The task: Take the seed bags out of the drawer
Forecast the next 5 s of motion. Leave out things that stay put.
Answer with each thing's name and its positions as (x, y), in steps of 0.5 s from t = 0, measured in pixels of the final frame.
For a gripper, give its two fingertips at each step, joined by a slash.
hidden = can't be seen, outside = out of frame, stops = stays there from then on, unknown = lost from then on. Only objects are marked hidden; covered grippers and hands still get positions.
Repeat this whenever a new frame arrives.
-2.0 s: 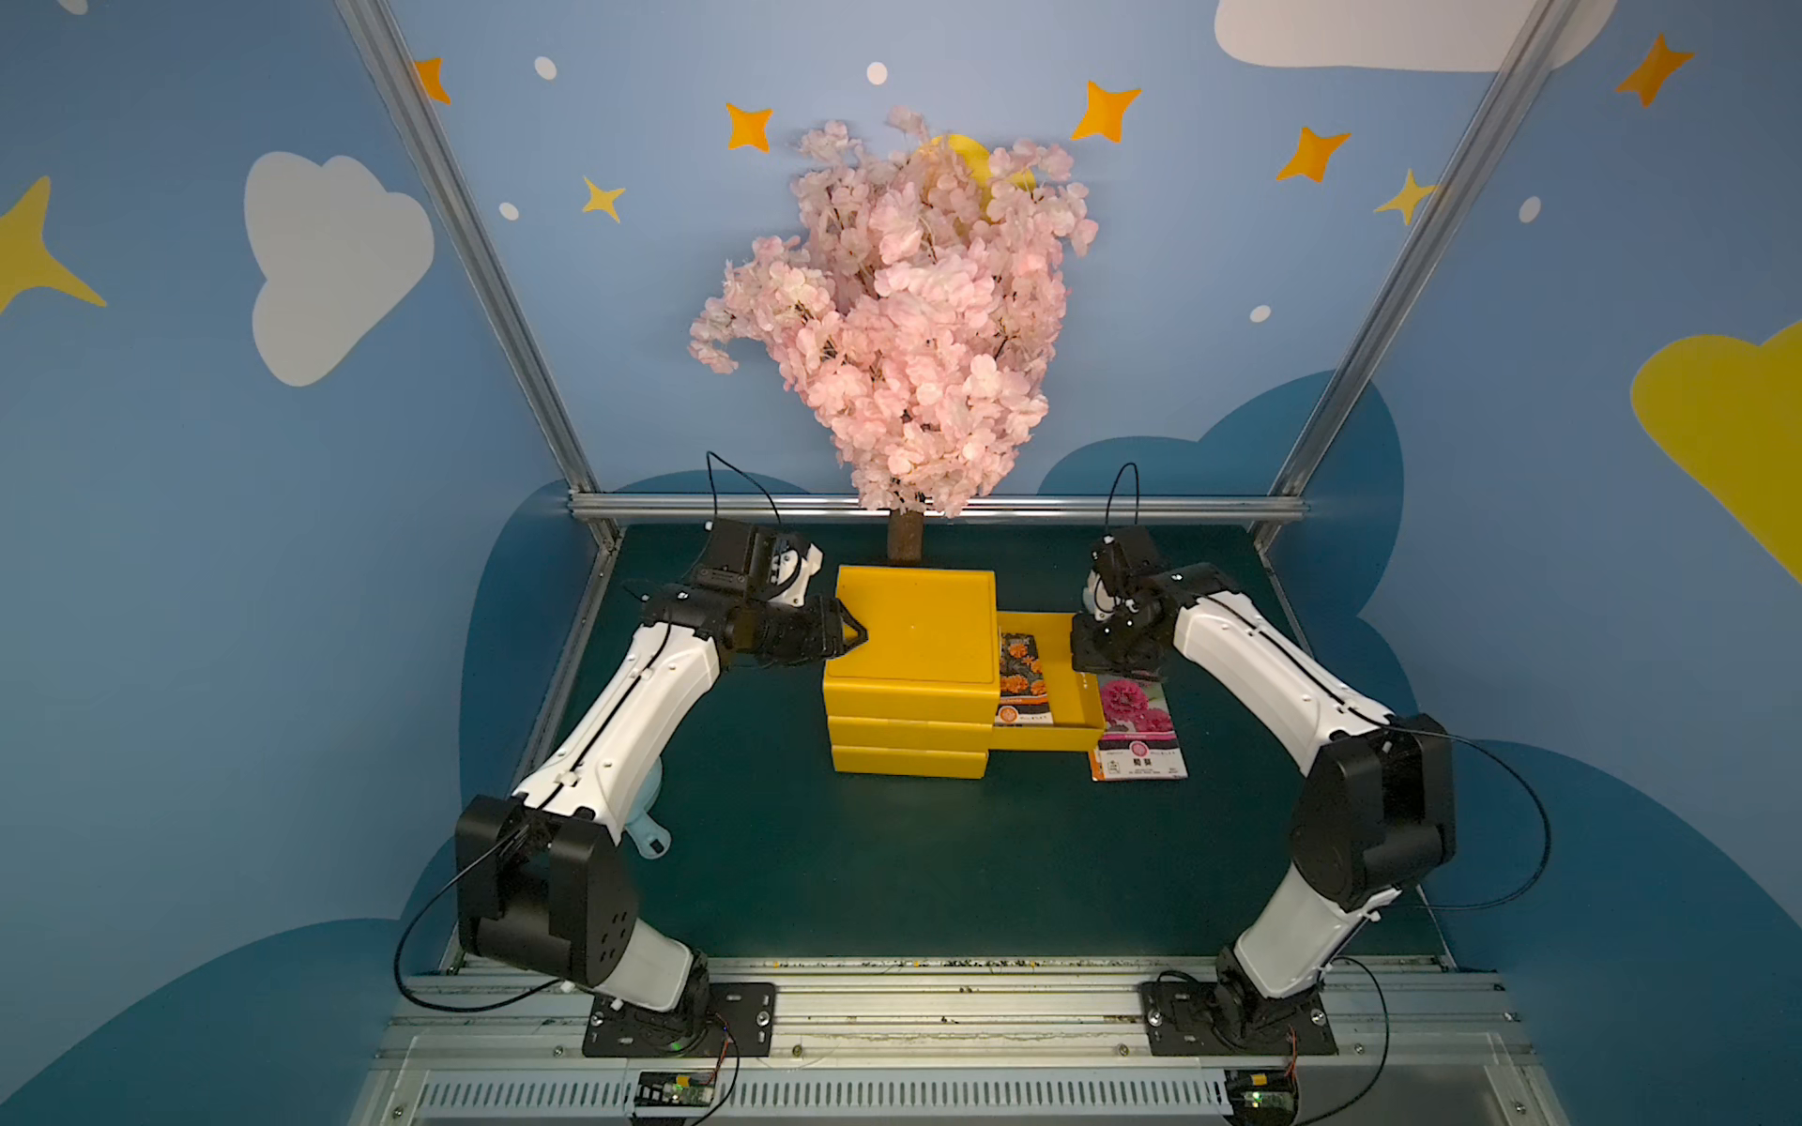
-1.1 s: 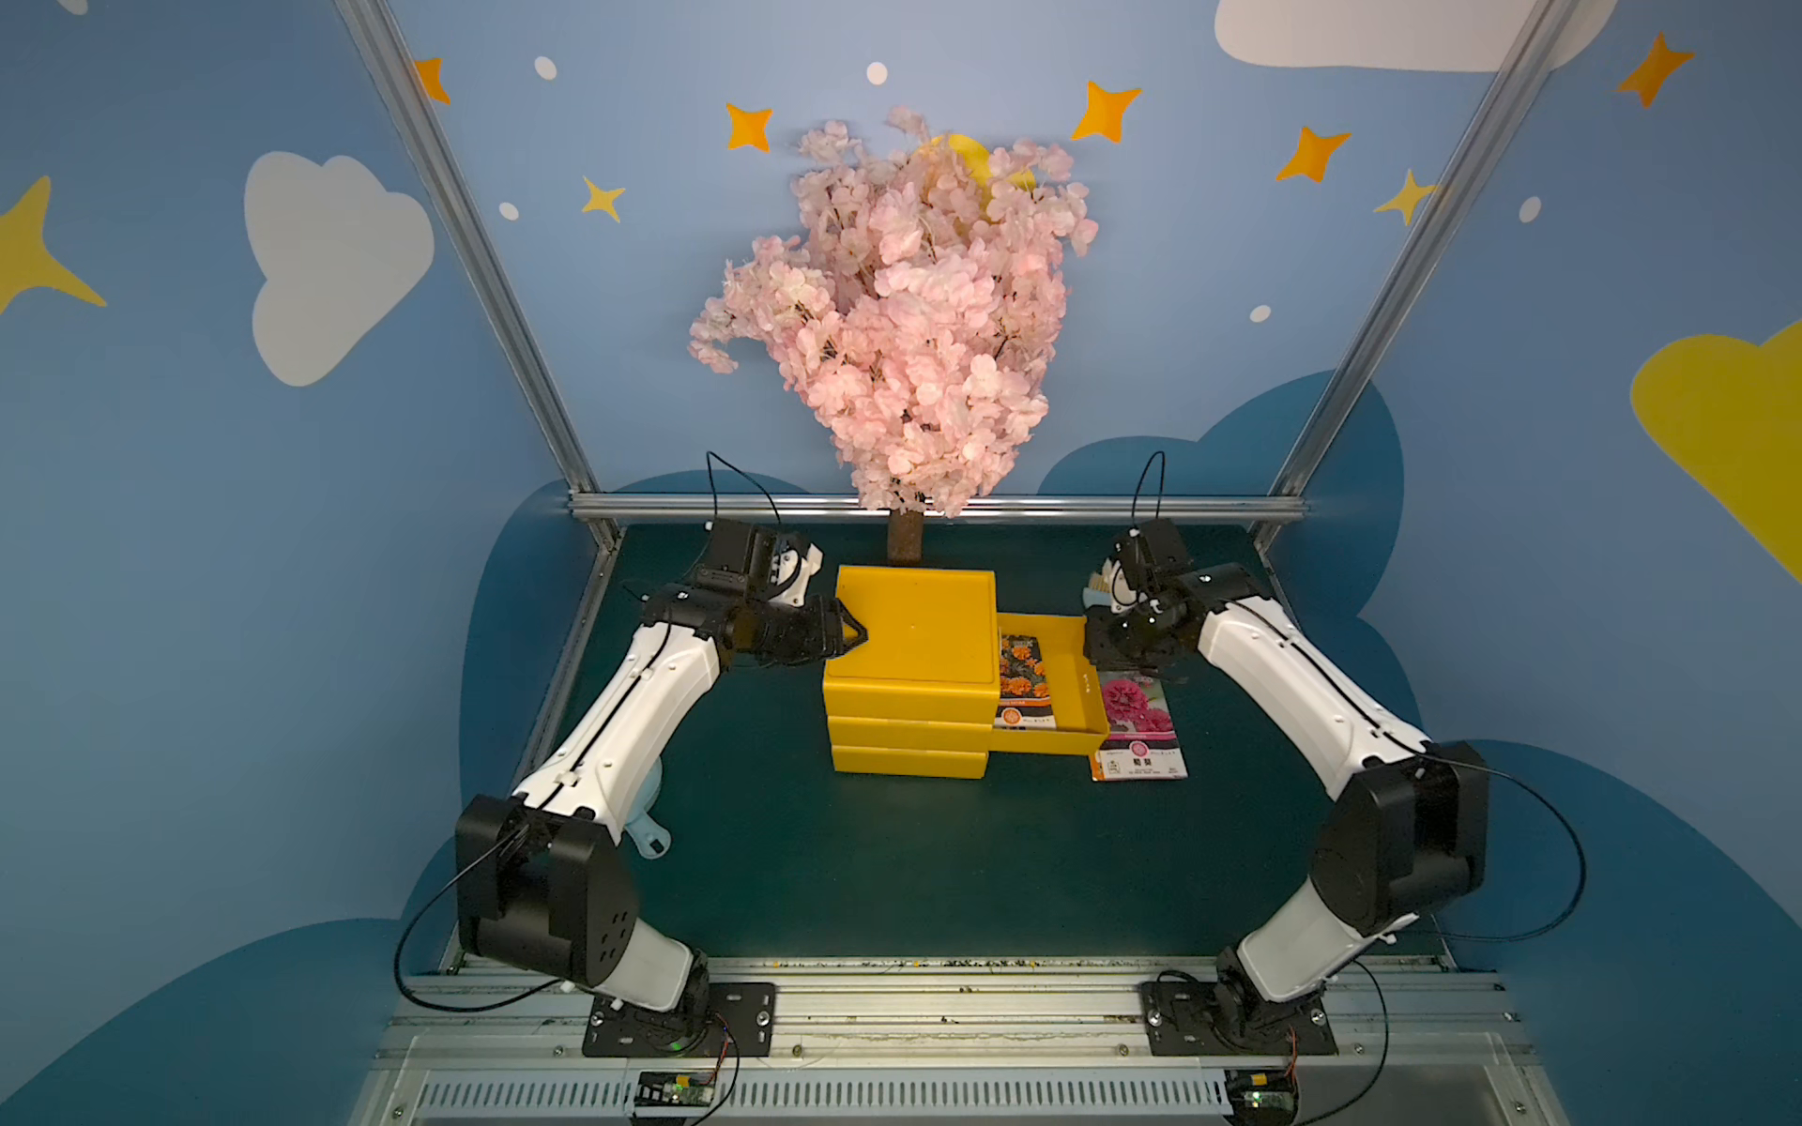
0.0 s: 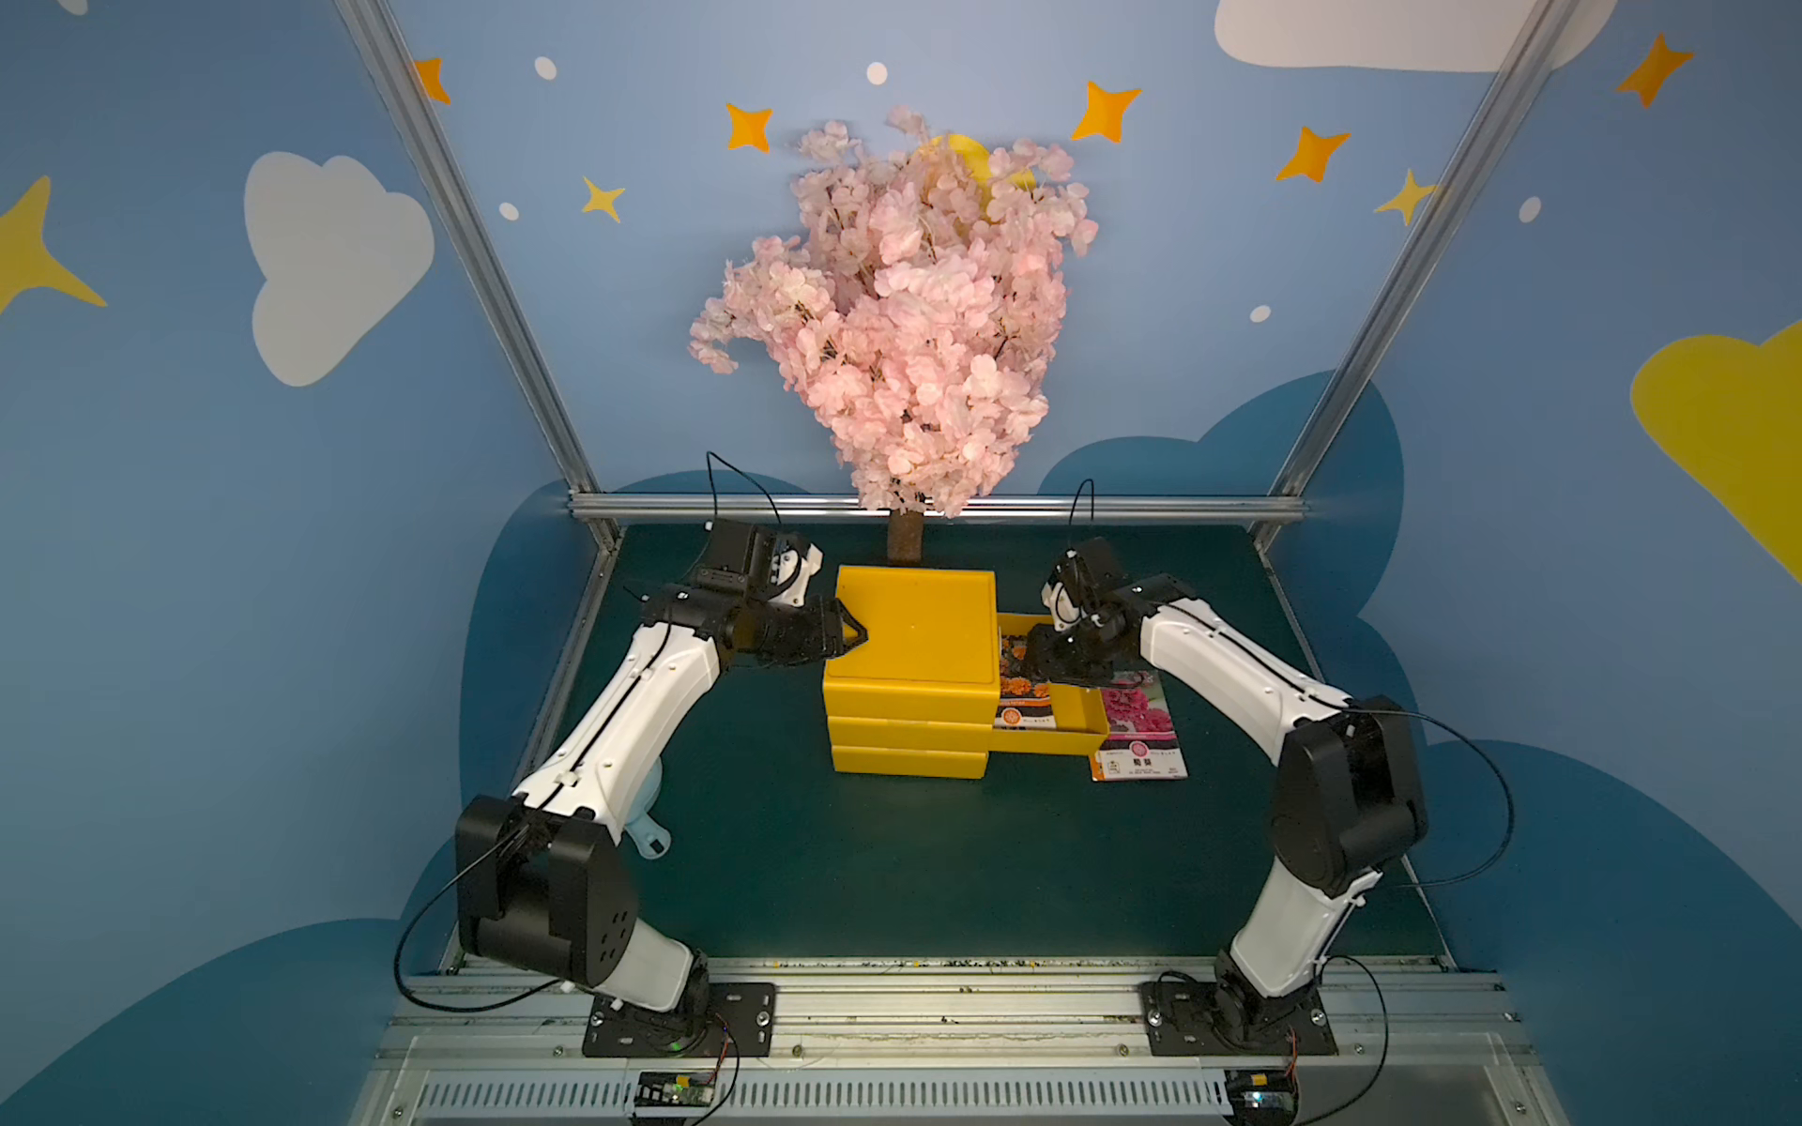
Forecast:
orange flower seed bag: (1017, 681) (1017, 681) (1015, 681) (1015, 679) (1019, 675) (1023, 670) (1030, 660) (1045, 642) (1181, 623) (1170, 666) (1138, 709)
right gripper: (1028, 653)/(1028, 678) (1024, 658)/(1024, 682) (1020, 665)/(1020, 682) (1023, 669)/(1023, 674) (1032, 658)/(1032, 664) (1042, 648)/(1042, 654) (1058, 633)/(1058, 639) (1084, 611)/(1084, 616) (1220, 620)/(1220, 626) (1202, 650)/(1202, 656) (1156, 672)/(1157, 679)

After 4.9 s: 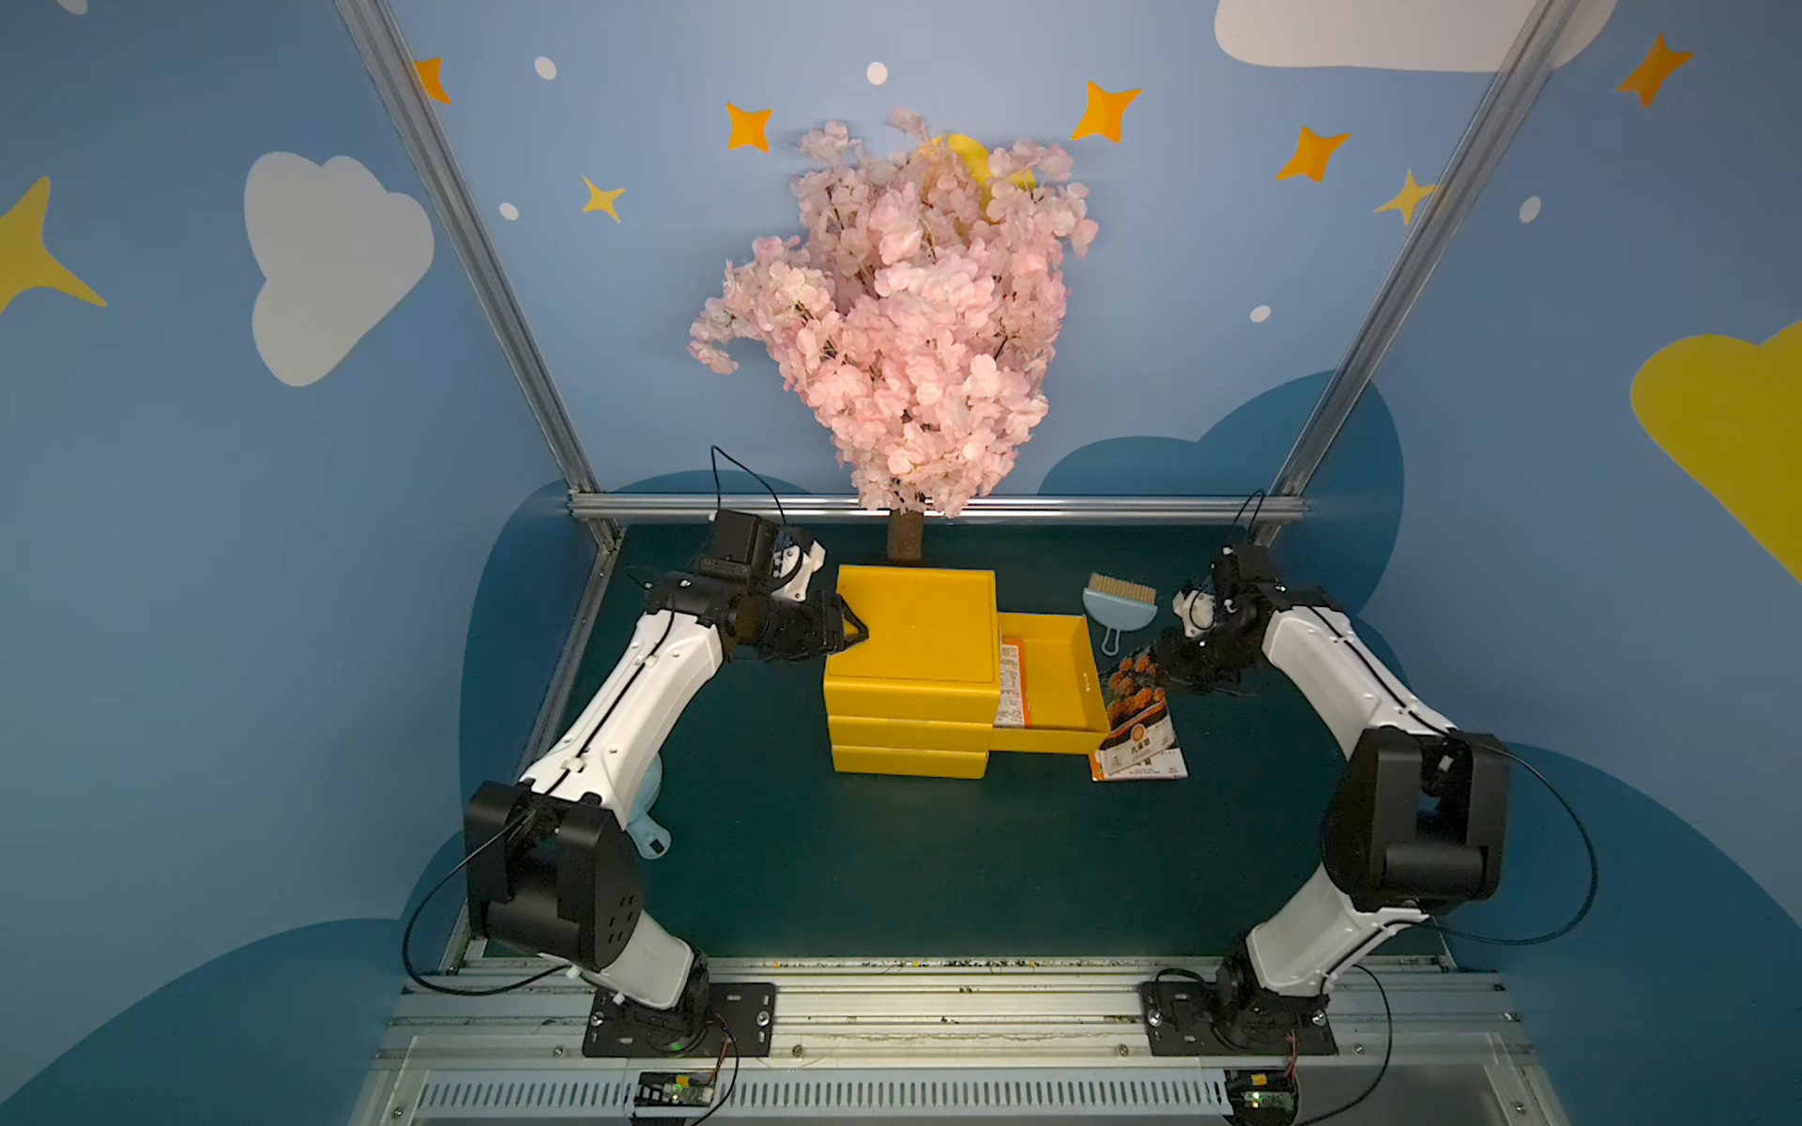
orange-bordered white seed bag: (991, 684) (991, 684) (991, 684) (991, 684) (991, 684) (991, 684) (990, 683) (1000, 677) (1031, 665) (1062, 653) (1148, 633)
right gripper: (1157, 676)/(1157, 681) (1152, 658)/(1155, 672) (1111, 645)/(1115, 662) (1031, 643)/(1031, 656) (1010, 659)/(1010, 671) (1006, 662)/(1006, 672) (1005, 663)/(1005, 670) (1021, 657)/(1021, 662) (1052, 638)/(1052, 644) (1084, 619)/(1084, 625) (1171, 609)/(1171, 615)

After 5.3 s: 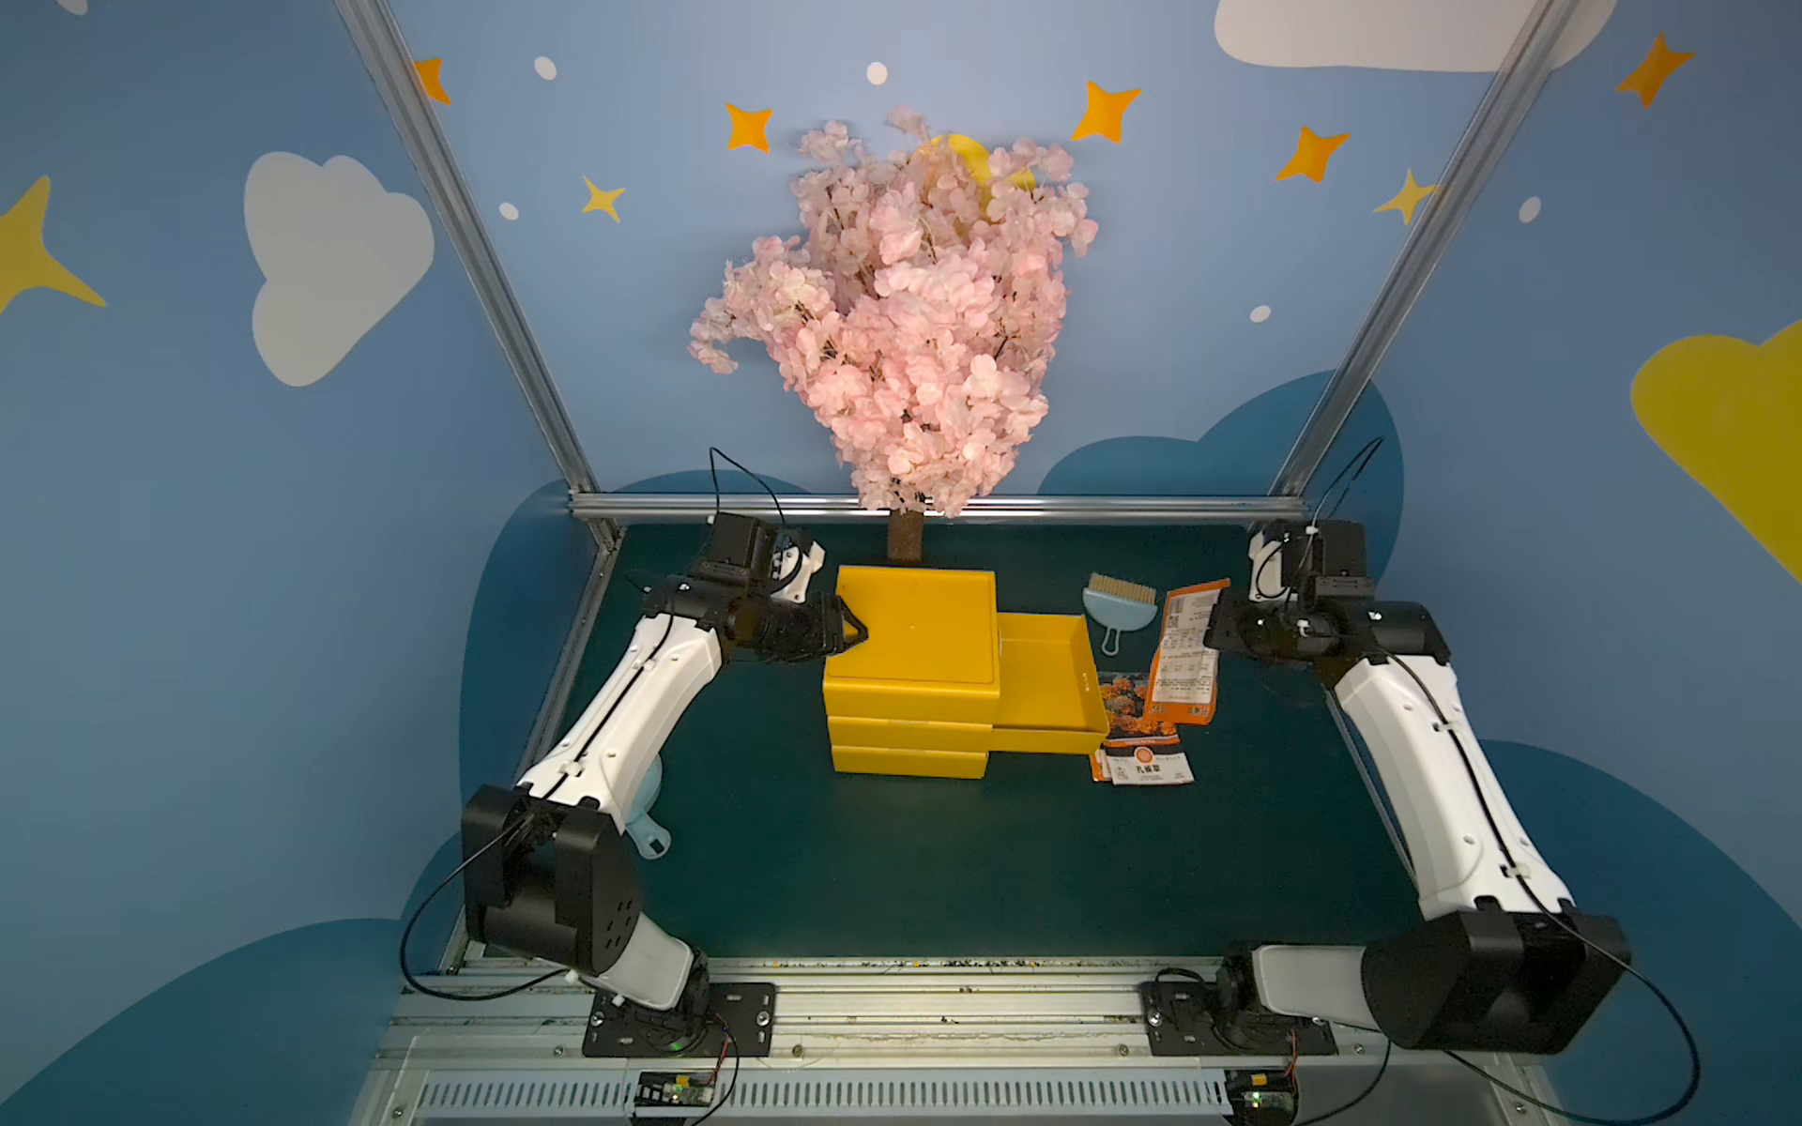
yellow drawer: (1033, 681) (1033, 681) (1033, 681) (1033, 681) (1016, 681) (978, 681) (931, 681) (909, 680) (899, 679) stops
orange-bordered white seed bag: (1188, 653) (1144, 703) (1139, 719) stops
right gripper: (1205, 636)/(1205, 642) (1163, 666)/(1163, 672) (1151, 670)/(1152, 678) (1139, 665)/(1142, 678) (1094, 665)/(1097, 676) (1050, 662)/(1051, 672) (1009, 658)/(1009, 667) (989, 657)/(989, 665) (976, 658)/(976, 666) stops

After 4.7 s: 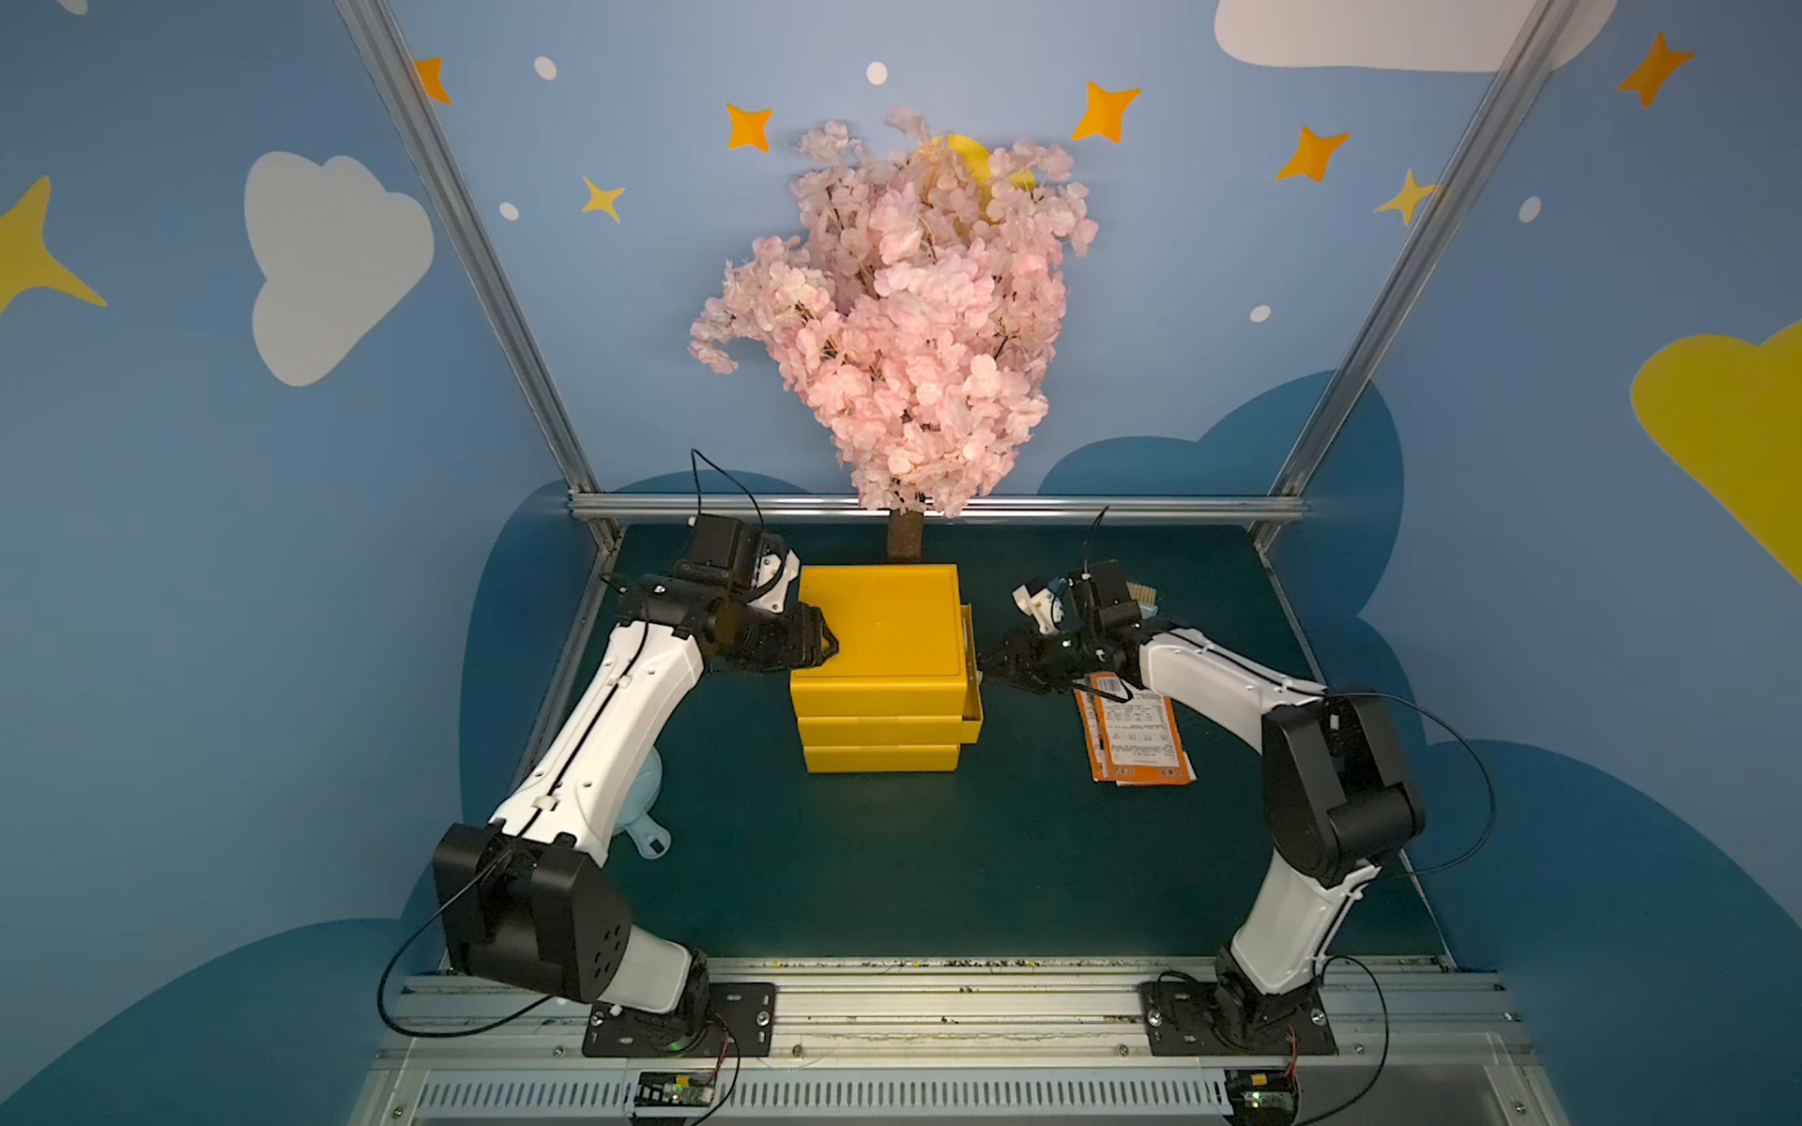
yellow drawer: (884, 704) (884, 704) (884, 704) (884, 704) (884, 704) (897, 704) (919, 704) (964, 704) (985, 704) stops
right gripper: (980, 662)/(980, 670) (966, 656)/(966, 664) (994, 662)/(994, 670) (981, 681)/(983, 691) (964, 687)/(967, 699) (974, 685)/(977, 694) (993, 687)/(995, 693) (1033, 691)/(1036, 696) (1055, 683)/(1058, 690) (1064, 668)/(1067, 676) (1027, 657)/(1030, 668)

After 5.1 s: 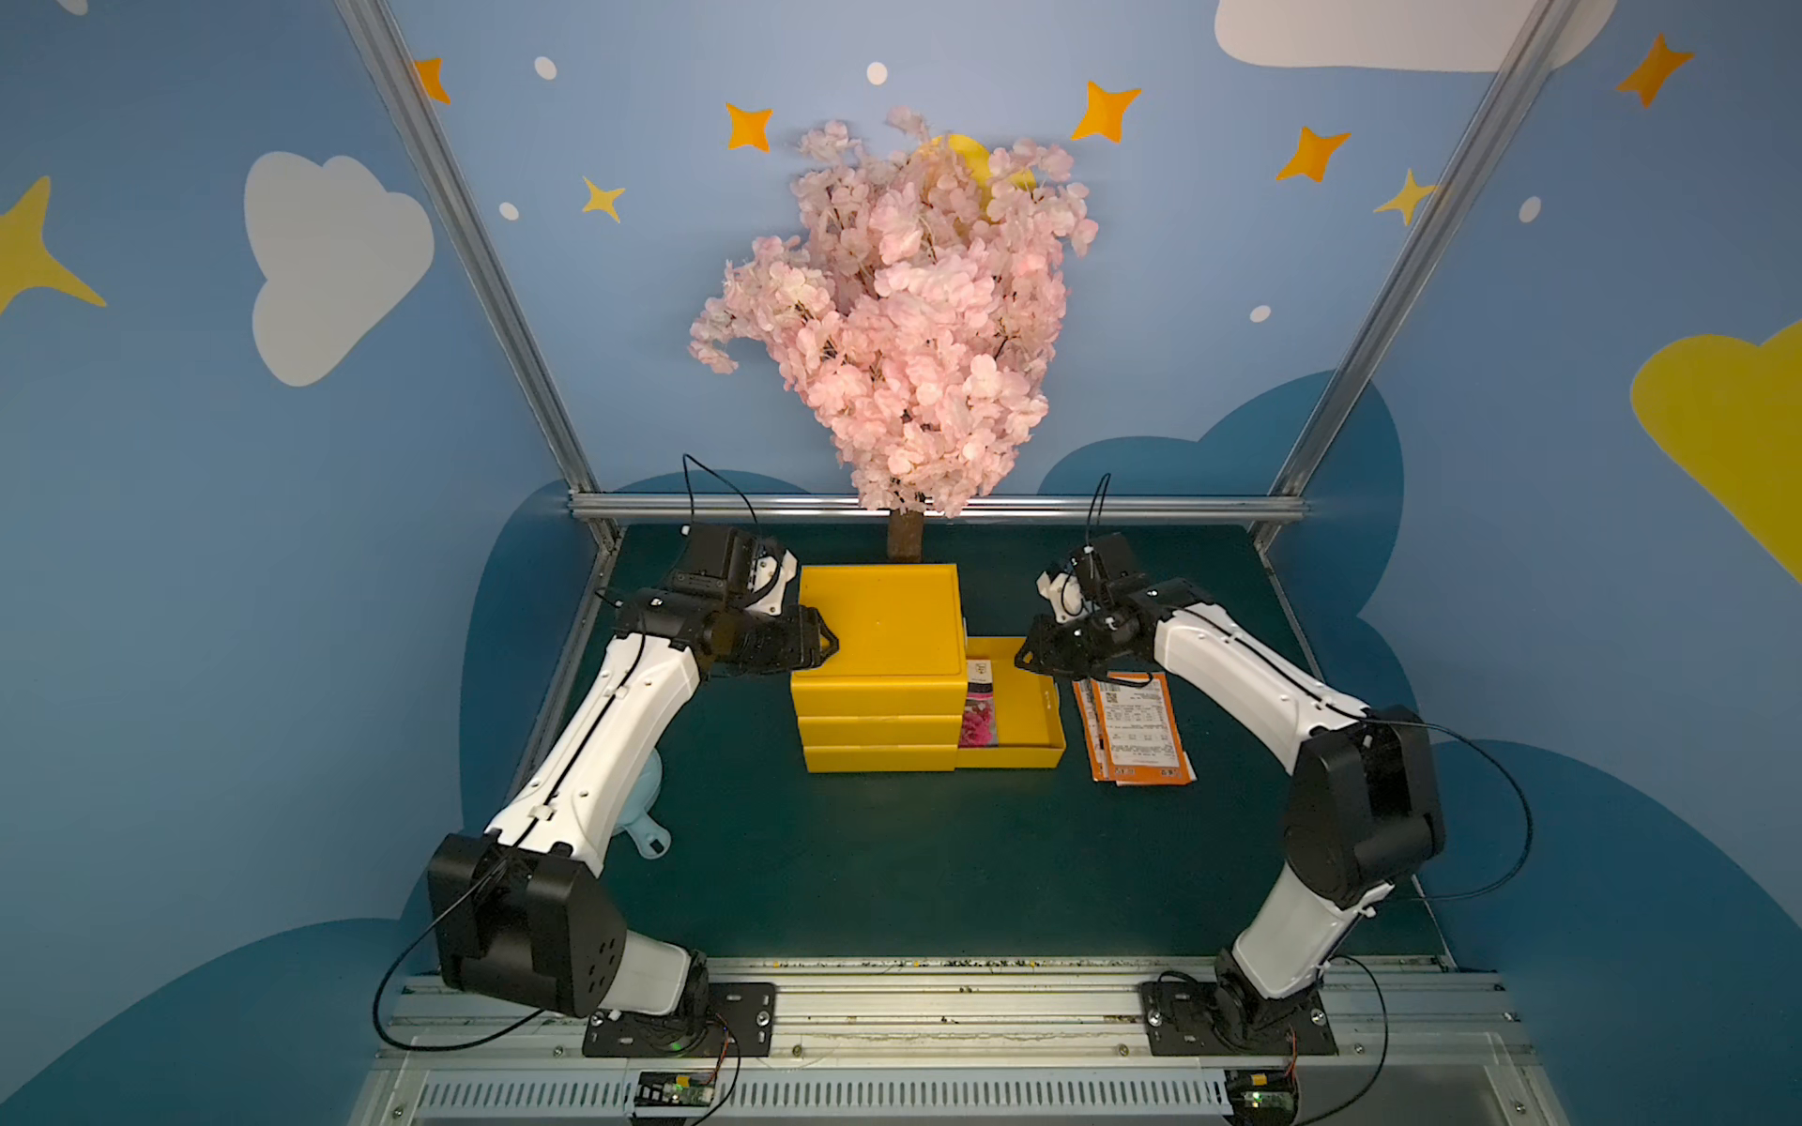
right gripper: (1014, 656)/(1017, 667) (991, 678)/(994, 690) (983, 681)/(986, 692) (983, 684)/(986, 695) (983, 684)/(986, 695) (980, 689)/(983, 695) (987, 681)/(989, 686) (1005, 660)/(1008, 665) (1017, 659)/(1019, 665) (1017, 662)/(1019, 673) (1010, 670)/(1013, 685)

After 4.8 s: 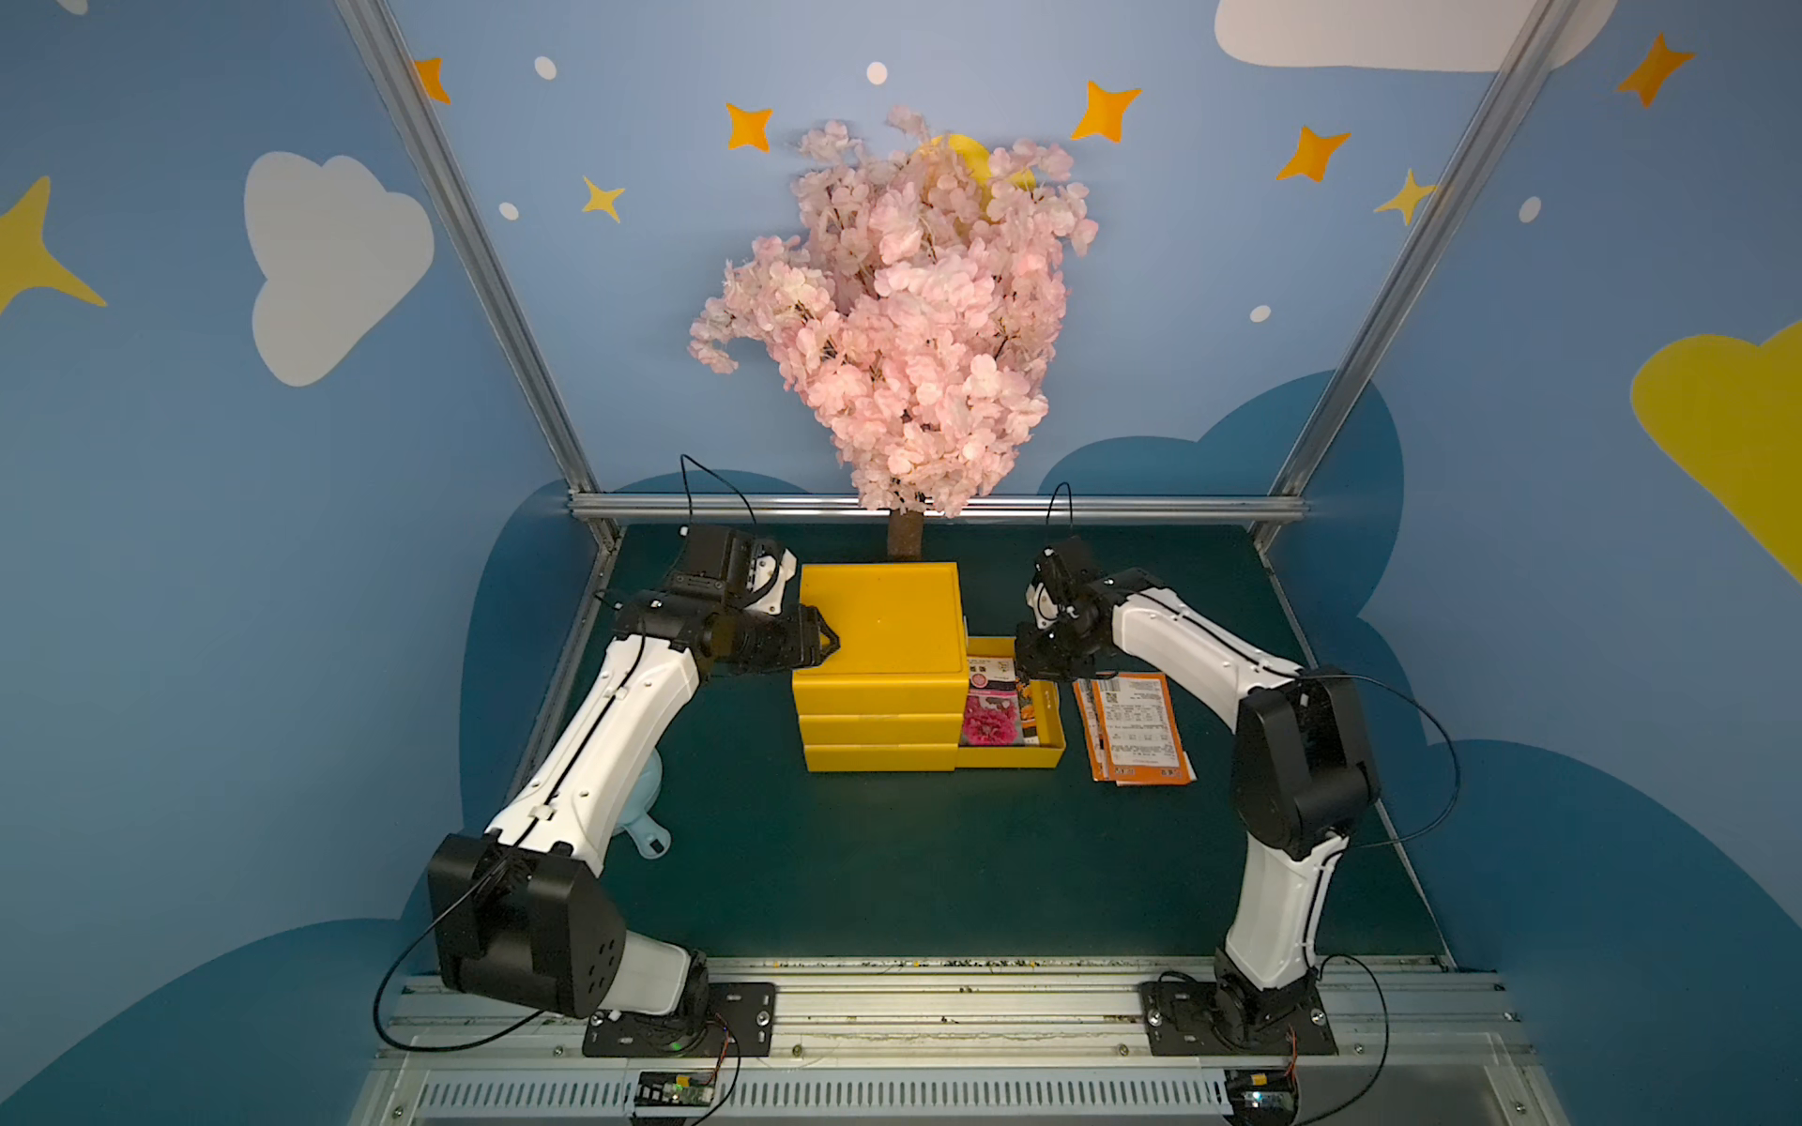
pink flower seed bag: (988, 704) (988, 704) (985, 704) (981, 704) (984, 696) (1018, 675) (1095, 664) (1135, 688) (1132, 723) stops
right gripper: (1017, 664)/(1019, 678) (1000, 678)/(1002, 695) (995, 686)/(998, 701) (993, 691)/(996, 703) (999, 682)/(1002, 687) (1037, 653)/(1040, 658) (1118, 643)/(1121, 649) (1162, 658)/(1167, 669) (1166, 676)/(1174, 695) (1109, 659)/(1115, 678) (1055, 665)/(1061, 684)

